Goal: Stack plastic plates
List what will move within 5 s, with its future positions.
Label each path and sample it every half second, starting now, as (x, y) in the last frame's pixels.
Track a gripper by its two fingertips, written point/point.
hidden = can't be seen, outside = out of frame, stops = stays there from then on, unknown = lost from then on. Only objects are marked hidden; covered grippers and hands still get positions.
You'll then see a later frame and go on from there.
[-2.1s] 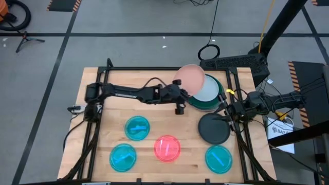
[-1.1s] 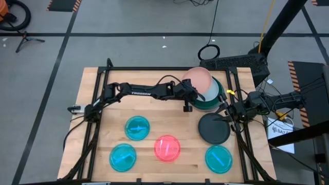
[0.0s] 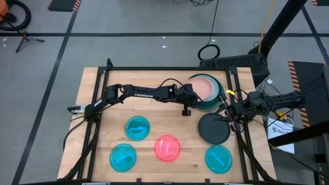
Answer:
robot's left gripper: (196, 101)/(196, 102) (196, 101)/(196, 102) (196, 100)/(196, 102) (196, 100)/(196, 102) (194, 99)/(194, 102) (177, 101)/(177, 104) (162, 100)/(162, 103) (157, 99)/(157, 102) (151, 95)/(152, 98) stops
robot's right gripper: (214, 120)/(212, 116) (214, 120)/(212, 116) (214, 120)/(212, 116) (214, 120)/(212, 117) (213, 120)/(211, 117) (207, 114)/(206, 111) (198, 118)/(198, 116) (193, 125)/(193, 122) (194, 127)/(194, 124) (205, 122)/(204, 119) (200, 123)/(199, 120)

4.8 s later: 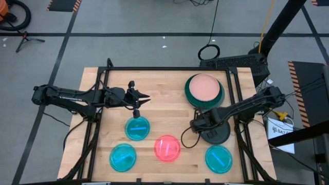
dark gray plate: (214, 128) (214, 129) (214, 131) (209, 135) (202, 134) (195, 129) (193, 119) (196, 100) (201, 89) (203, 87) (204, 87)
translucent teal plate: (218, 159) (218, 159) (218, 159) (218, 159) (225, 163) (227, 166) stops
robot's right gripper: (201, 123)/(200, 120) (200, 121)/(199, 119) (200, 123)/(199, 121) (199, 122)/(199, 122) (198, 119)/(198, 119) (199, 112)/(199, 112) (202, 103)/(202, 103) (208, 90)/(208, 90) (216, 80)/(216, 80) (216, 80)/(217, 80) (213, 81)/(215, 80)

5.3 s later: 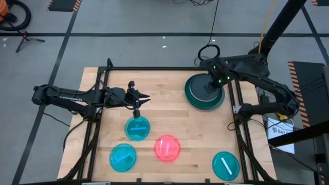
translucent teal plate: (226, 166) (226, 166) (226, 166) (224, 164) (218, 156) (211, 149) (208, 145) (208, 145) (208, 145) (206, 143) (201, 137)
robot's left gripper: (150, 96)/(151, 99) (150, 97)/(151, 100) (150, 99)/(151, 102) (150, 100)/(151, 103) (150, 99)/(151, 102) (151, 99)/(151, 102) (151, 99)/(151, 102) (152, 101)/(152, 104) (154, 103)/(155, 106) stops
robot's right gripper: (207, 89)/(209, 88) (203, 114)/(204, 114) (213, 144)/(213, 144) (221, 167)/(222, 167) (219, 164)/(219, 164) (208, 151)/(208, 151) (199, 132)/(199, 132) (212, 132)/(212, 132) (225, 154)/(225, 154) (220, 158)/(220, 158) (210, 140)/(210, 140)

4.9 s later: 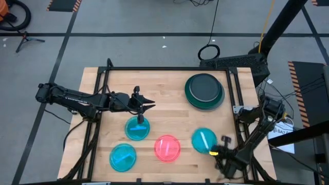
translucent teal plate: (204, 140) (193, 127) (190, 124) stops
robot's left gripper: (155, 102)/(155, 105) (157, 104)/(158, 107) (166, 111)/(166, 113) (169, 112)/(170, 114) (177, 116)/(178, 118) (177, 121)/(177, 123) (174, 123)/(174, 125) (176, 123)/(176, 125) stops
robot's right gripper: (214, 149)/(214, 149) (206, 127)/(206, 127) (203, 119)/(203, 119) (196, 117)/(196, 117) (197, 109)/(197, 109) (207, 114)/(207, 114) (203, 120)/(203, 120) (203, 119)/(203, 119) (201, 119)/(201, 119) stops

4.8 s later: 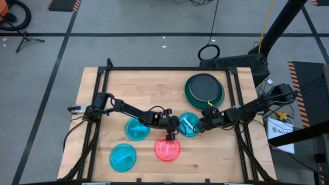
translucent teal plate: (189, 124) (188, 124) (187, 123) (186, 122) (175, 125) stops
robot's left gripper: (177, 124)/(177, 126) (177, 123)/(178, 125) (176, 123)/(176, 125) (175, 123)/(175, 125) (173, 120)/(174, 122) (168, 120)/(168, 123) (165, 118)/(165, 120) (162, 111)/(162, 114) (162, 110)/(162, 112) (165, 108)/(165, 110) (165, 111)/(165, 114)
robot's right gripper: (199, 120)/(199, 120) (198, 119)/(198, 119) (197, 119)/(197, 119) (195, 117)/(195, 117) (190, 116)/(190, 116) (188, 120)/(188, 120) (189, 132)/(189, 132) (189, 138)/(189, 138) (188, 132)/(188, 132) (183, 136)/(183, 136) (185, 136)/(185, 136)

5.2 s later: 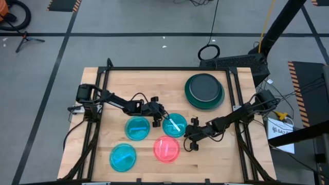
translucent teal plate: (175, 125) (175, 125) (175, 125) (174, 125) (173, 122) (172, 120) (170, 118) stops
robot's left gripper: (165, 111)/(165, 114) (164, 112)/(165, 114) (164, 112)/(164, 114) (165, 112)/(165, 114) (165, 113)/(165, 115) (166, 113)/(167, 115) (160, 109)/(160, 112) (155, 111)/(155, 114) (156, 112)/(156, 114) stops
robot's right gripper: (183, 137)/(183, 137) (183, 136)/(183, 136) (182, 136)/(182, 136) (182, 134)/(182, 134) (181, 130)/(181, 130) (181, 128)/(181, 128) (184, 123)/(184, 123) (187, 117)/(187, 117) (184, 116)/(184, 116) (181, 116)/(181, 116) (181, 115)/(181, 115)

